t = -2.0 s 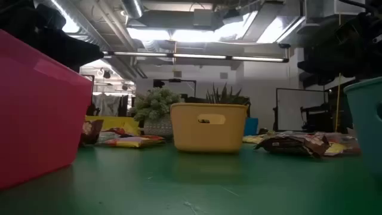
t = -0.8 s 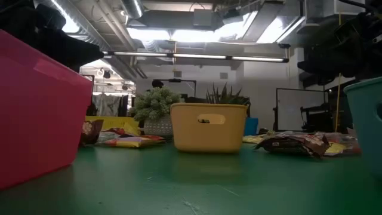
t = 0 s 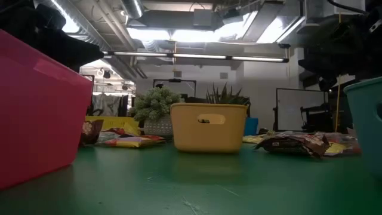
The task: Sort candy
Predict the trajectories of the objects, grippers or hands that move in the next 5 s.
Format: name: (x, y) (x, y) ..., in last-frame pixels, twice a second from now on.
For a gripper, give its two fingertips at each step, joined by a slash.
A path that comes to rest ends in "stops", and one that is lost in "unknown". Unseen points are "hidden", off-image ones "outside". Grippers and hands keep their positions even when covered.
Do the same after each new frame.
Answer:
small yellow candy packet: (284, 135) (284, 135) (284, 135) (284, 135) (284, 135) (281, 133) (277, 130) hidden hidden hidden hidden
robot's right gripper: (308, 52)/(299, 64) (303, 22)/(297, 33) (283, 79)/(284, 83) (289, 128)/(289, 124) (294, 143)/(294, 137) (294, 142)/(294, 142) (272, 111)/(272, 111) (240, 89)/(240, 89) (233, 98)/(235, 96) (236, 81)/(239, 81) (272, 86)/(269, 87)

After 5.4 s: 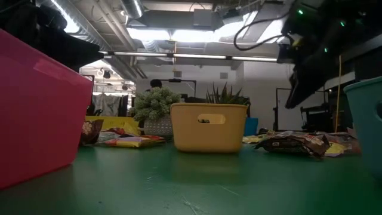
yellow candy packet: (254, 139) (254, 139) (254, 138) (253, 134) (251, 128) (245, 113) (239, 99) hidden hidden hidden hidden
robot's left gripper: (102, 54)/(98, 49) (102, 55)/(98, 49) (102, 55)/(98, 49) (102, 55)/(98, 49) (102, 55)/(98, 49) (102, 54)/(98, 48) (101, 35)/(96, 28) (100, 35)/(93, 27) (98, 46)/(89, 39) (107, 49)/(99, 42) (109, 56)/(99, 42)
robot's right gripper: (289, 108)/(287, 109) (272, 125)/(274, 125) (265, 141)/(269, 139) (260, 144)/(261, 143) (264, 128)/(264, 128) (252, 76)/(252, 76) (247, 87)/(247, 87) (242, 96)/(243, 96) (241, 97)/(245, 96) (243, 72)/(247, 76) (247, 42)/(245, 55)

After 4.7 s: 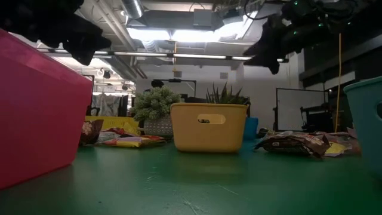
brown candy packet: (87, 132) (87, 132) (87, 132) (87, 132) (87, 84) (87, 37) (87, 8) hidden hidden hidden hidden
robot's left gripper: (109, 41)/(101, 32) (109, 75)/(97, 62) (97, 115)/(84, 112) (85, 140)/(70, 141) (94, 125)/(87, 125) (113, 82)/(109, 79) outside outside outside (110, 27)/(104, 3) (129, 39)/(126, 20)
robot's right gripper: (243, 54)/(244, 63) (247, 38)/(244, 51) (257, 19)/(250, 37) (270, 16)/(261, 36) (280, 33)/(271, 51) (291, 33)/(281, 51) (293, 37)/(283, 54) (293, 34)/(283, 52) (292, 45)/(288, 54) (320, 99)/(321, 98) (336, 130)/(338, 128)

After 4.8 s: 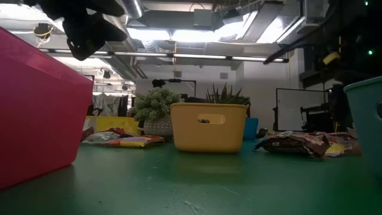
brown and orange candy packet: (338, 138) (338, 137) (339, 137) (325, 115) (282, 51) (242, 16) (208, 4) (192, 2) (185, 2) (184, 1) hidden
robot's left gripper: (126, 37)/(122, 17) (129, 39)/(126, 20) (129, 39)/(126, 20) (138, 45)/(137, 28) (159, 7)/outside (173, 12)/(171, 4) outside outside outside outside outside
robot's right gripper: (336, 122)/(338, 119) (337, 139)/(340, 137) (344, 149)/(345, 148) (332, 128)/(333, 128) (283, 49)/(283, 57) (245, 15)/(244, 25) outside/(197, 8) outside outside/(171, 1) outside/(171, 6) outside/(205, 14)

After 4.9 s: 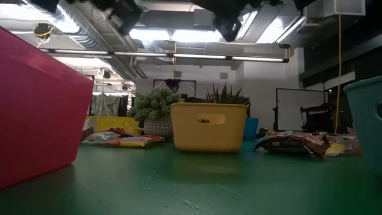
white PayDay candy bar: (334, 136) (334, 136) (334, 136) (334, 136) (334, 136) (335, 136) (332, 128) (304, 93) (263, 52) (245, 34) (229, 25)
robot's left gripper: outside outside (10, 30)/outside (51, 43)/(32, 3) (59, 45)/(41, 8) (69, 47)/(53, 13) (105, 31)/(91, 2) (145, 11)/outside (171, 5)/outside outside (204, 9)/outside
robot's right gripper: outside/(195, 2) (256, 52)/(254, 67) (295, 83)/(299, 85) (335, 118)/(345, 114) (350, 139)/(364, 136) (361, 152)/(372, 149) (353, 140)/(359, 140) (294, 97)/(297, 103) (249, 29)/(247, 41) (237, 15)/(234, 30) (216, 15)/(212, 31)

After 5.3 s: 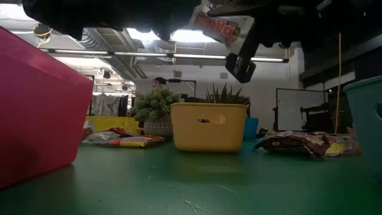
white PayDay candy bar: (221, 27) (226, 25) (226, 28) (227, 31) (229, 30) (229, 30) hidden hidden hidden hidden hidden
robot's left gripper: (204, 9)/outside (203, 9)/outside (207, 26)/(201, 16) (217, 12)/(211, 5) (215, 11)/(213, 8) (215, 13)/(213, 10) (201, 0)/outside outside outside (24, 33)/outside (54, 40)/(29, 6)
robot's right gripper: (211, 16)/(207, 32) (216, 11)/(211, 28) (215, 13)/(209, 29) (216, 15)/(210, 30) (216, 14)/(211, 30) (223, 1)/(212, 31) outside/(217, 16) outside/(234, 14) (258, 19)/(249, 45) (274, 84)/(275, 89) (306, 111)/(300, 109)

